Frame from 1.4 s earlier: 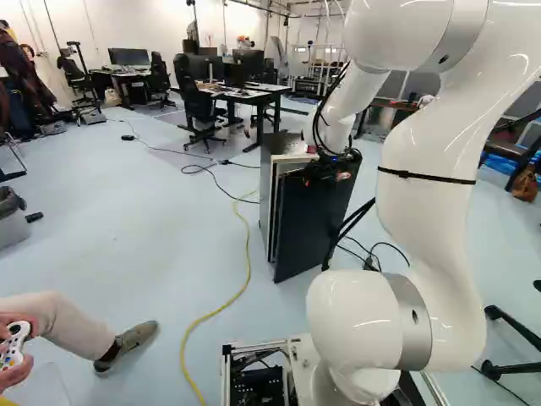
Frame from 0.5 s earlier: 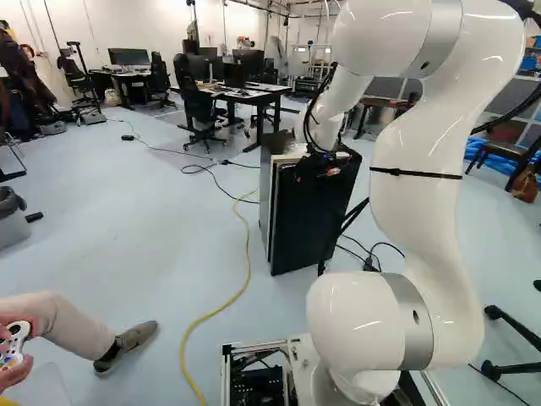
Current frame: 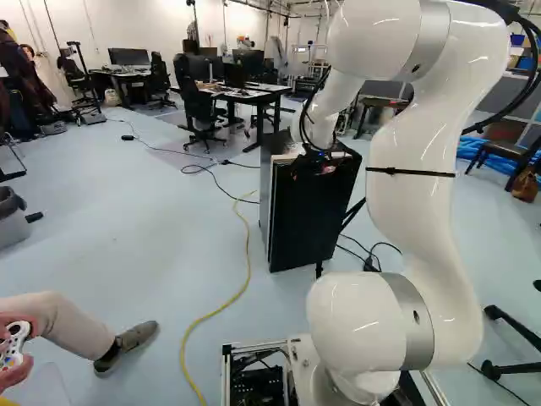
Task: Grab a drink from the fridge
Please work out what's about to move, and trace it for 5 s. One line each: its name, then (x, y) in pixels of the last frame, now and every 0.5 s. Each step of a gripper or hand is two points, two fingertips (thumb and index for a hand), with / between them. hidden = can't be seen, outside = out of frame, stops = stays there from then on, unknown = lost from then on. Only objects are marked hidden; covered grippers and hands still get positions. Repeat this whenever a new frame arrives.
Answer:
robot's right gripper: (295, 178)/(322, 173) (292, 176)/(319, 171) (290, 175)/(316, 169) (290, 176)/(316, 170) (291, 177)/(318, 172) (289, 170)/(318, 165) (291, 157)/(320, 156) (296, 143)/(327, 144) (298, 134)/(330, 136) (298, 140)/(329, 142) (297, 142)/(328, 144)

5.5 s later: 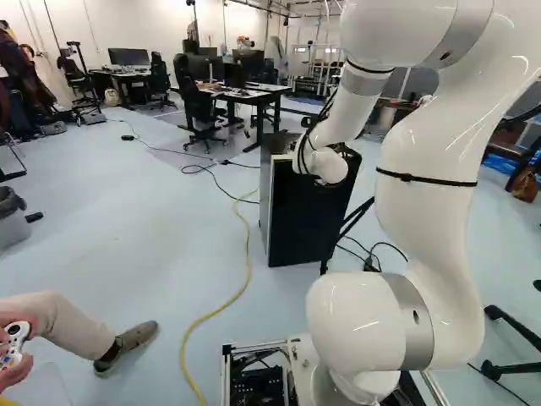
hand on the left: (8, 338)/(31, 335) (8, 338)/(31, 335) (11, 337)/(31, 334) (9, 337)/(31, 334) (8, 338)/(31, 334) (7, 338)/(31, 335) (6, 338)/(31, 335) (9, 340)/(32, 337) (19, 352)/(32, 350) (10, 376)/(25, 375) (7, 381)/(22, 381)
hand on the right: (7, 348)/(28, 354) (7, 348)/(29, 355) (7, 347)/(29, 355) (4, 353)/(28, 355) (3, 356)/(28, 355) (3, 357)/(28, 357) (3, 358)/(29, 359) (13, 365)/(29, 359) (15, 372)/(26, 372) outside outside
robot's right gripper: (297, 143)/(327, 145) (298, 147)/(327, 149) (300, 144)/(328, 147) (300, 141)/(326, 144) (300, 140)/(327, 142) (308, 140)/(319, 140) (309, 133)/(319, 134) (310, 128)/(320, 128) (309, 128)/(319, 129) (306, 129)/(317, 130) (302, 134)/(313, 134)

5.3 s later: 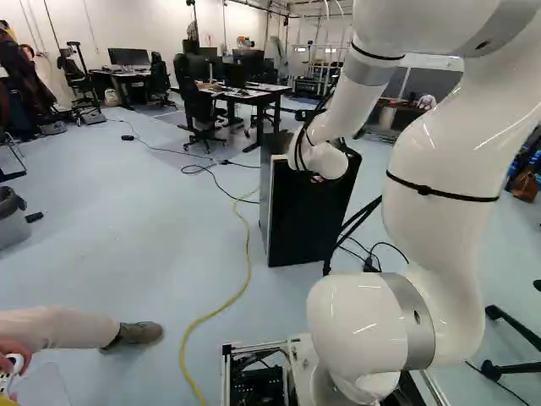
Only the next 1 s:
hand on the left: (12, 369)/(25, 367) (16, 345)/(30, 345) (12, 354)/(25, 355)
hand on the right: (2, 396)/(14, 395) (10, 368)/(23, 368) (1, 382)/(15, 378)
robot's right gripper: (298, 139)/(310, 139) (294, 153)/(306, 153) (291, 167)/(305, 167)

